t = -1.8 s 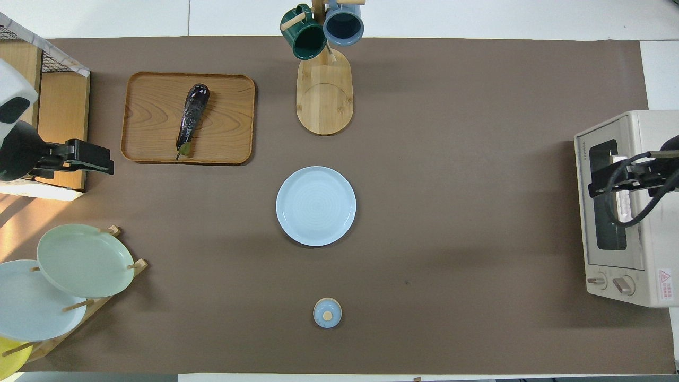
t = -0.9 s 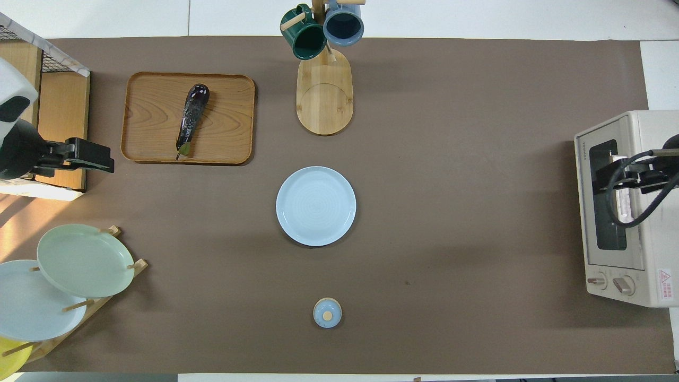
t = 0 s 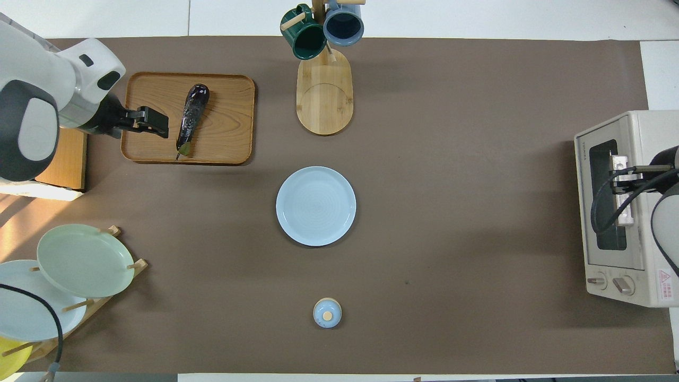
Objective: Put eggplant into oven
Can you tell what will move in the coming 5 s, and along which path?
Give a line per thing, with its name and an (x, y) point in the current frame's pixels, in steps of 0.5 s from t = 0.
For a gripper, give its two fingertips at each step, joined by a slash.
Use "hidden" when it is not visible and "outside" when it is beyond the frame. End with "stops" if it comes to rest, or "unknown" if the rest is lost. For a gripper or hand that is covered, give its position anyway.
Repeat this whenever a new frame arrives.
dark purple eggplant: (192, 119) (192, 119) (192, 119) (192, 119) (193, 118) (198, 123) (246, 160) (306, 203) (315, 207) stops
oven door with glass window: (610, 194) (610, 194) (607, 194) (587, 194) (560, 196) (552, 198) stops
robot's left gripper: (160, 132)/(115, 133) (200, 125)/(165, 119) (198, 123)/(165, 112) (203, 125)/(172, 114) (194, 122)/(182, 118) (190, 122)/(178, 119) (268, 165)/(253, 164) (311, 203)/(298, 203) (318, 209)/(306, 209) (320, 206)/(292, 205) (237, 155)/(194, 153)
robot's right gripper: (618, 188)/(617, 188) (632, 194)/(632, 194) (626, 194)/(625, 194) (565, 194)/(564, 194) (517, 194)/(517, 194) (514, 194)/(514, 194) (509, 195)/(509, 195) (508, 192)/(508, 192) (504, 184)/(502, 184) (510, 185)/(479, 182) (488, 177)/(448, 175)

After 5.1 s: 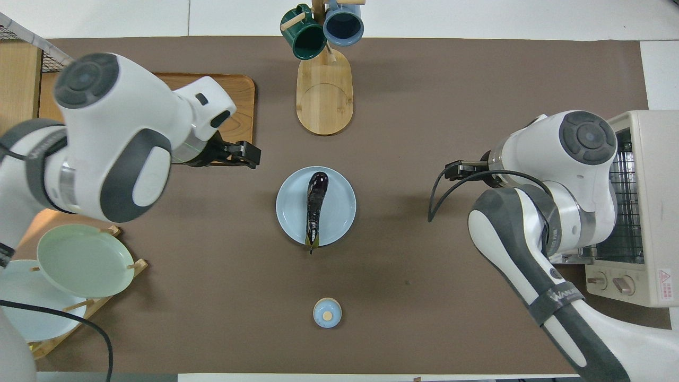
dark purple eggplant: (316, 207) (316, 207) (316, 207) (316, 207) (315, 207) (342, 195) (423, 182) (492, 184) hidden hidden hidden
light blue plate: (316, 206) (316, 206) (316, 206) (316, 206) (316, 206) (342, 195) (425, 184) (495, 187) hidden (602, 190) (599, 193)
robot's left gripper: (216, 147)/(172, 145) (139, 158)/(85, 155) (125, 190)/(68, 187) (108, 179)/(51, 179) (108, 183)/(51, 183) (99, 185)/(43, 185) (98, 185)/(41, 185) (95, 186)/(38, 186) stops
robot's right gripper: (474, 175)/(434, 172) (380, 172)/(336, 168) (298, 192)/(258, 185) (288, 210)/(251, 207) (285, 207)/(267, 206) (298, 202)/(296, 202) (372, 182)/(370, 183) (485, 191)/(484, 191) (558, 200)/(556, 200) (563, 201)/(562, 201) (566, 205)/(561, 206)

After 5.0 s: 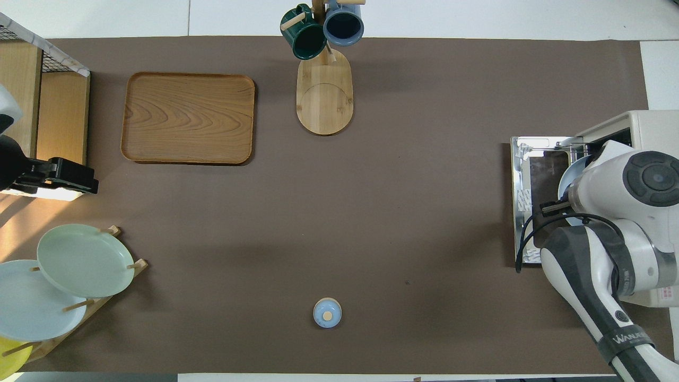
oven door with glass window: (551, 199) (551, 199) (551, 199) (551, 199) (551, 199) (551, 199) (551, 199) (551, 199) (552, 198) hidden (601, 193)
robot's right gripper: (567, 204)/(560, 206) (552, 195)/(545, 197) (510, 191)/(510, 191) (500, 195)/(500, 195) (498, 201)/(498, 201) (501, 202)/(501, 202) (507, 202)/(507, 202) (509, 202)/(508, 202) (513, 200)/(513, 200) (540, 188)/(540, 188) (594, 184)/(593, 184)

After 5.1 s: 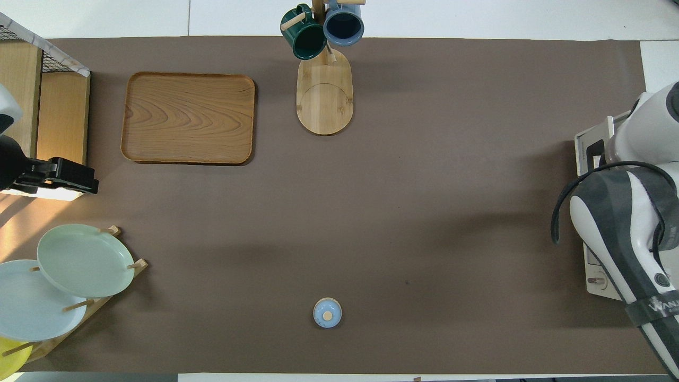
robot's right gripper: (605, 183)/(604, 184) (630, 194)/(630, 194) (648, 204)/(638, 207) (662, 200)/(618, 209) (659, 180)/(603, 191) (657, 186)/(599, 195) (666, 200)/(607, 206) (657, 198)/(599, 205) (662, 194)/(603, 200) (674, 187)/(613, 192) (674, 185)/(613, 191)

